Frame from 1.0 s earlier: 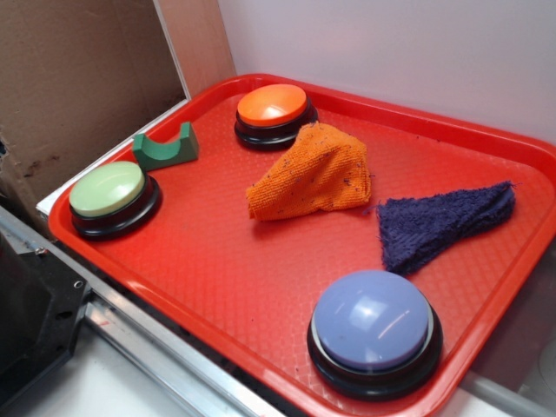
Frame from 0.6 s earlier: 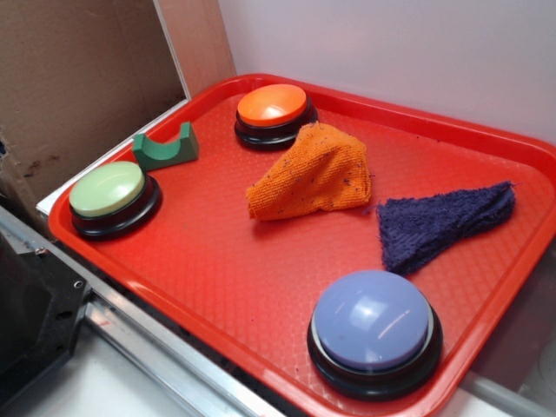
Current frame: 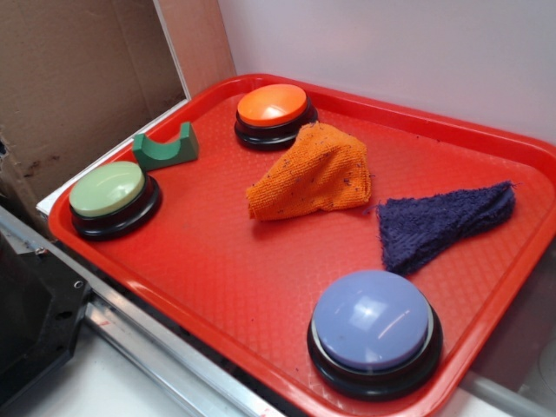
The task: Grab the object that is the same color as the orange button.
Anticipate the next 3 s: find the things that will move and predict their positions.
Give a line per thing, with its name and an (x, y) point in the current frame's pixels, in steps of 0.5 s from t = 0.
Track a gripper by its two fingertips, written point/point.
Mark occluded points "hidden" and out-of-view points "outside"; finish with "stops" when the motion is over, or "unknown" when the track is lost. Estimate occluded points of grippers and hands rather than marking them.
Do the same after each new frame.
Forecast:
robot's right gripper: outside outside outside outside/(344, 23) (336, 125)/(355, 160) (282, 156)/(296, 194) (275, 170)/(282, 190)

